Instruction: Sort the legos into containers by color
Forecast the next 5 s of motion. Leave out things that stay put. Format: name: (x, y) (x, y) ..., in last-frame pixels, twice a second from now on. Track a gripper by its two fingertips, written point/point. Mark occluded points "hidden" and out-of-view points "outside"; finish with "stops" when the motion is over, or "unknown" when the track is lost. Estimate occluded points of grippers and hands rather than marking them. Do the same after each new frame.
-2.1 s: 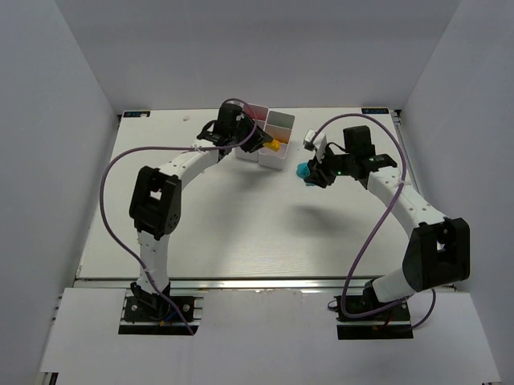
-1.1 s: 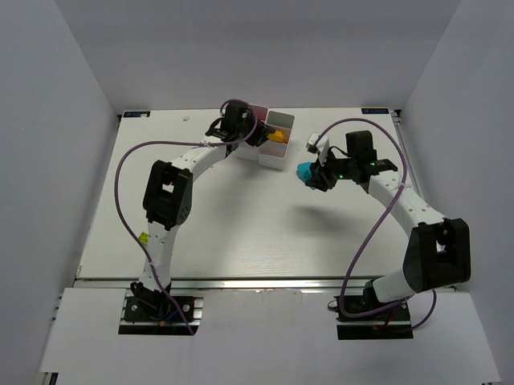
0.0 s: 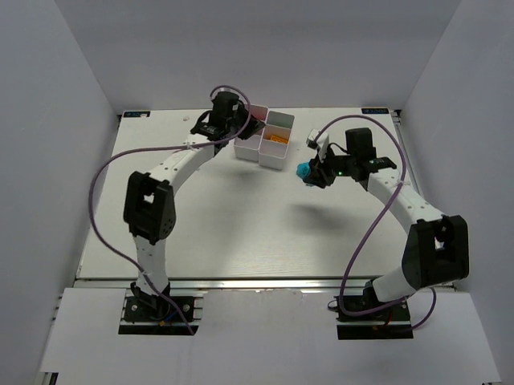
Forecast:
small teal lego brick: (304, 172) (281, 150) (266, 131) (265, 138) (267, 139) (270, 146) (275, 153) stops
robot's left gripper: (263, 124)/(263, 124) (182, 179)/(201, 166) (163, 199)/(183, 184) (160, 204)/(180, 188) (160, 205)/(180, 188) (160, 207)/(180, 190) (162, 212)/(181, 192) (169, 216)/(187, 196) stops
robot's right gripper: (303, 179)/(307, 172) (281, 156)/(286, 149) (266, 136)/(271, 129) (267, 145)/(272, 138) (268, 144)/(272, 138) (267, 152)/(275, 140) (272, 147)/(286, 129) (305, 169)/(324, 161) (301, 180)/(317, 176) (305, 181)/(313, 179) (301, 172)/(308, 167)

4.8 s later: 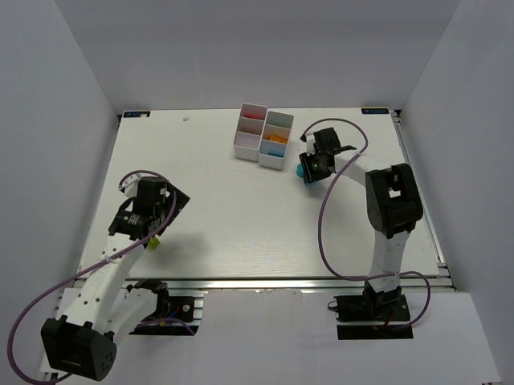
square teal lego brick: (310, 180) hidden (276, 148) (270, 151) (272, 152) (274, 152) (274, 152) (274, 152) (274, 152) hidden hidden
larger lime green lego brick: (149, 240) (149, 240) (149, 240) (149, 240) (149, 240) (149, 240) (152, 238) (158, 231) (218, 176) (253, 171) (255, 172)
small lime green lego brick: hidden hidden hidden hidden hidden (147, 238) hidden hidden (215, 175) (248, 173) (250, 174)
robot's left gripper: (168, 218)/(185, 198) (169, 216)/(185, 195) (169, 216)/(185, 195) (169, 216)/(185, 195) (157, 239)/(170, 216) (143, 247)/(155, 230) (147, 246)/(155, 236) (159, 229)/(164, 221) (226, 185)/(229, 179) (251, 181)/(253, 178) (251, 182)/(253, 178)
robot's right gripper: (306, 181)/(314, 178) (290, 155)/(295, 149) (272, 148)/(277, 142) (273, 150)/(280, 139) (273, 154)/(282, 136) (273, 166)/(279, 151) (277, 164)/(283, 150) (278, 168)/(284, 156) (256, 175)/(260, 174) (252, 168)/(254, 171) (252, 170)/(254, 172)

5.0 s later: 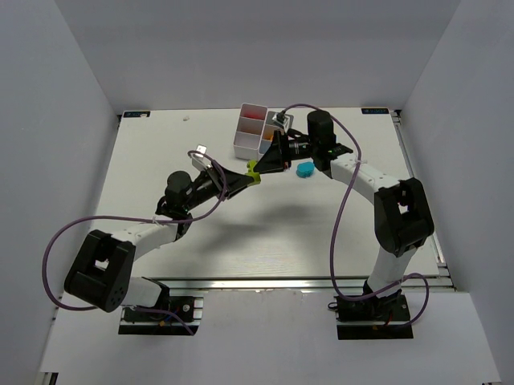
larger lime green lego brick: (255, 172) (253, 173) (252, 173) (253, 169) (253, 169) (259, 161) (272, 153) (282, 150) (282, 152) (282, 152) (282, 148)
small lime green lego brick: (250, 174) (248, 175) (247, 175) (248, 172) (248, 172) (240, 166) hidden (247, 131) hidden hidden (250, 146)
robot's left gripper: (251, 182)/(253, 178) (250, 183)/(252, 179) (248, 182)/(251, 179) (250, 179)/(252, 176) (249, 179)/(251, 176) (236, 179)/(239, 175) (236, 142)/(243, 139) (239, 133)/(248, 133) (241, 132)/(249, 131) (238, 134)/(252, 133) (235, 131)/(245, 130)
robot's right gripper: (252, 170)/(254, 172) (252, 172)/(255, 173) (252, 172)/(256, 172) (252, 169)/(252, 170) (253, 168)/(253, 170) (262, 160)/(262, 160) (275, 153)/(278, 151) (281, 154)/(284, 151) (281, 154)/(285, 152) (282, 154)/(285, 152) (282, 150)/(286, 147)

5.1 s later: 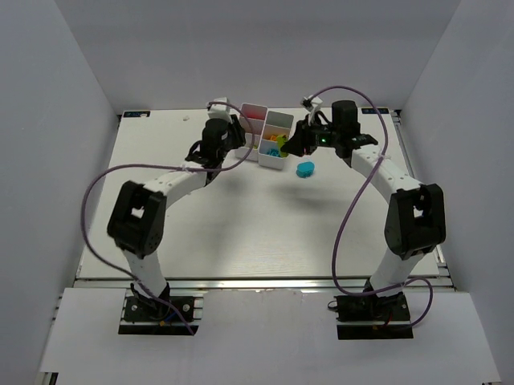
larger lime green lego brick: (283, 146) (253, 135) (243, 131) (243, 130) (243, 141) stops
robot's left gripper: (233, 130)/(243, 129) (201, 164)/(219, 157) (189, 180)/(211, 169) (188, 183)/(209, 172) (187, 183)/(208, 171) (187, 183)/(207, 170) (189, 184)/(209, 171) (189, 189)/(208, 176) stops
robot's right gripper: (281, 149)/(285, 145) (253, 141)/(257, 135) (243, 136)/(247, 129) (244, 135)/(248, 128) (243, 142)/(251, 128) (245, 146)/(253, 130) (295, 158)/(294, 140) (309, 178)/(304, 163) (307, 175)/(302, 158) (304, 177)/(300, 166) (296, 172)/(294, 161)

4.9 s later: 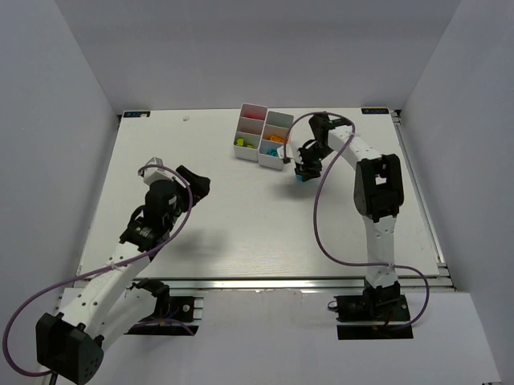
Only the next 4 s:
large rounded teal lego: (304, 172) (279, 140) (271, 143) (271, 145) stops
robot's left gripper: (189, 192)/(207, 179) (189, 193)/(208, 179) (189, 192)/(208, 179) (189, 192)/(208, 179) (189, 192)/(208, 179) (189, 191)/(207, 178) (197, 186)/(216, 174) (200, 181)/(218, 170) (201, 179)/(220, 169)
robot's right gripper: (302, 180)/(299, 170) (274, 144)/(279, 135) (263, 145)/(270, 136) (266, 146)/(273, 136) (266, 146)/(274, 135) (271, 139)/(284, 121) (298, 147)/(316, 135) (317, 142)/(341, 134) (321, 151)/(345, 144)

